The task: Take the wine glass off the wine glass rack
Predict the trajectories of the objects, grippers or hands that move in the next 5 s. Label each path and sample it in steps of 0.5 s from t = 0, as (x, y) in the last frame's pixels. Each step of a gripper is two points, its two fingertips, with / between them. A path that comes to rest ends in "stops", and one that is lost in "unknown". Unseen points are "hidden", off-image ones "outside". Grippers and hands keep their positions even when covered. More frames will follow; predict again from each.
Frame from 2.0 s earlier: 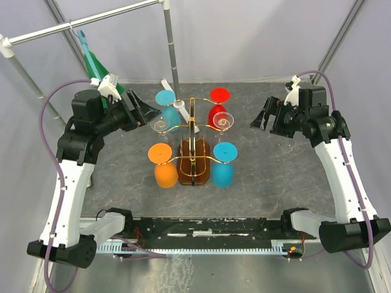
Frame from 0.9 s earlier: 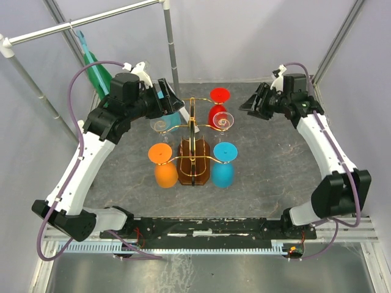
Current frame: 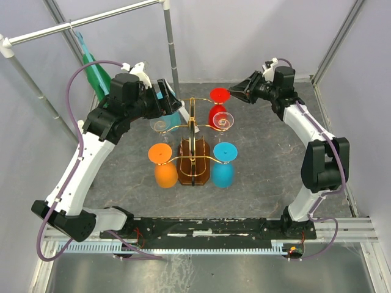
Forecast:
red wine glass: (218, 110) (219, 108) (218, 109) (222, 108) (217, 107) (235, 90) (286, 88) (313, 99) (310, 93) (305, 96) (298, 95)
robot's left gripper: (163, 108)/(181, 104) (163, 109)/(181, 105) (162, 110)/(180, 106) (160, 112)/(178, 108) (160, 114)/(179, 110) (160, 114)/(179, 111) (160, 119)/(179, 115) (161, 119)/(180, 116) (166, 117)/(184, 114) (169, 116)/(187, 114) (171, 116)/(189, 115)
robot's right gripper: (229, 90)/(230, 93) (223, 91)/(223, 91) (224, 92)/(224, 92) (231, 94)/(231, 94) (220, 93)/(220, 93) (242, 74)/(242, 74) (279, 79)/(279, 79) (292, 99)/(292, 99) (289, 96)/(289, 96) (286, 100)/(286, 100) (282, 104)/(284, 101)

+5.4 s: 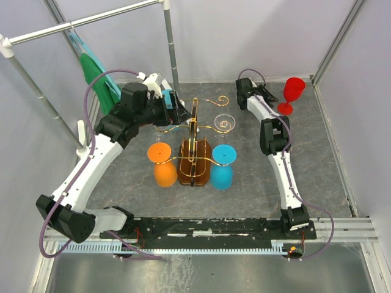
robot's left gripper: (173, 117)/(190, 115) (173, 116)/(190, 115) (170, 116)/(188, 114) (170, 111)/(185, 109) (198, 113)/(209, 112) (212, 116)/(224, 115) (216, 117)/(227, 115) (218, 120)/(225, 119) (220, 123)/(223, 123) (223, 122)/(223, 122) (228, 124)/(228, 124)
robot's right gripper: (273, 105)/(278, 100) (246, 99)/(260, 93) (257, 85)/(262, 89) (239, 111)/(242, 115) (244, 117)/(249, 120) (247, 118)/(253, 121) (250, 117)/(255, 120) (251, 117)/(256, 120) (253, 116)/(258, 119) stops

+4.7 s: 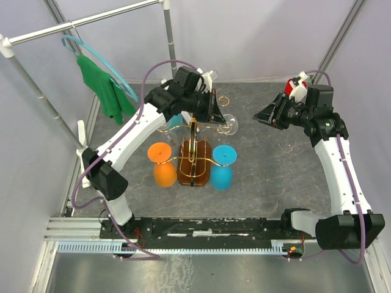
clear champagne flute: (222, 134) (222, 136) (216, 137) (209, 128) (220, 109) (233, 106) (241, 107) (244, 107) (243, 107) (242, 107) (249, 84)
robot's left gripper: (225, 123)/(225, 123) (228, 125)/(228, 125) (222, 128)/(222, 128) (210, 119)/(210, 119) (221, 102)/(221, 102) (229, 103)/(229, 103) (224, 106)/(224, 106) (224, 111)/(224, 111) (224, 111)/(224, 111) (224, 109)/(220, 118) (201, 96)/(198, 108)
robot's right gripper: (254, 116)/(259, 119) (257, 115)/(262, 119) (256, 117)/(262, 120) (256, 118)/(261, 122) (256, 118)/(261, 122) (253, 114)/(256, 128) (259, 93)/(250, 114) (252, 90)/(243, 109) (251, 91)/(244, 106) (250, 92)/(244, 106) (264, 66)/(261, 79)

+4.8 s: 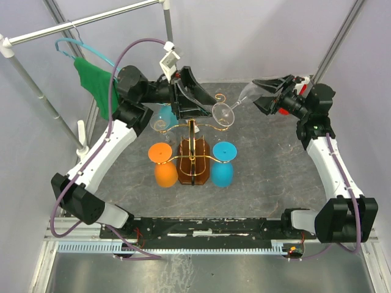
clear champagne flute: (243, 100) (255, 69) (260, 58) (253, 77) (247, 94) stops
robot's left gripper: (215, 103)/(211, 113) (191, 93)/(189, 106) (190, 94)/(191, 106) (189, 95)/(192, 106) (189, 97)/(192, 107) (189, 97)/(193, 107) (173, 94)/(183, 101) (151, 116)/(153, 115) (146, 126)/(156, 122) (153, 124)/(155, 123) (156, 122)/(158, 121)
robot's right gripper: (254, 81)/(250, 95) (268, 52)/(268, 64) (268, 38)/(276, 46) (238, 69)/(251, 68) (244, 79)/(256, 78) (242, 83)/(261, 83) (251, 70)/(274, 71) (248, 91)/(271, 90) (250, 107)/(273, 105) (250, 108)/(272, 107) (248, 112)/(270, 111)

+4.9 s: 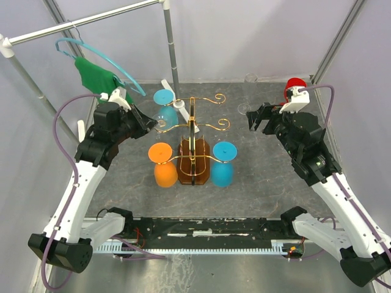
clear wine glass: (164, 131) (162, 130) (162, 128) (166, 122) (170, 117) (175, 109) (177, 106) (180, 103) (183, 105) (185, 108) (187, 109)
robot's left gripper: (155, 122)/(157, 121) (157, 118)/(157, 118) (155, 119)/(155, 119) (158, 123)/(158, 123) (166, 120)/(166, 120) (166, 97)/(166, 97) (170, 96)/(170, 96) (167, 104)/(167, 104) (171, 113)/(171, 113) (173, 115)/(173, 115) (174, 116)/(174, 116)
robot's right gripper: (248, 112)/(270, 111) (249, 113)/(271, 113) (250, 113)/(272, 113) (251, 114)/(273, 114) (253, 114)/(275, 115) (254, 116)/(277, 116) (251, 113)/(273, 116) (215, 106)/(219, 124) (207, 90)/(201, 114) (195, 89)/(190, 113) (191, 87)/(185, 109)

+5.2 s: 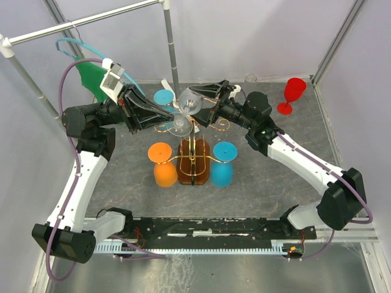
clear wine glass: (187, 110) (187, 107) (248, 87) (281, 97) (280, 109) (276, 112) (274, 113) stops
robot's left gripper: (174, 116)/(174, 116) (172, 107)/(168, 131) (162, 111)/(161, 142) (163, 109)/(163, 138) (167, 104)/(168, 128) (171, 99)/(173, 119) (174, 96)/(176, 113) (174, 95)/(176, 110) (173, 96)/(176, 109) (180, 122)/(185, 122) (200, 142)/(207, 141)
robot's right gripper: (190, 88)/(185, 108) (192, 85)/(187, 104) (258, 60)/(256, 78) (289, 84)/(300, 95) (283, 94)/(299, 99) (273, 103)/(289, 106) (269, 101)/(286, 103) (266, 99)/(285, 101) (270, 99)/(292, 101) (281, 90)/(305, 93) (269, 115)/(290, 117)

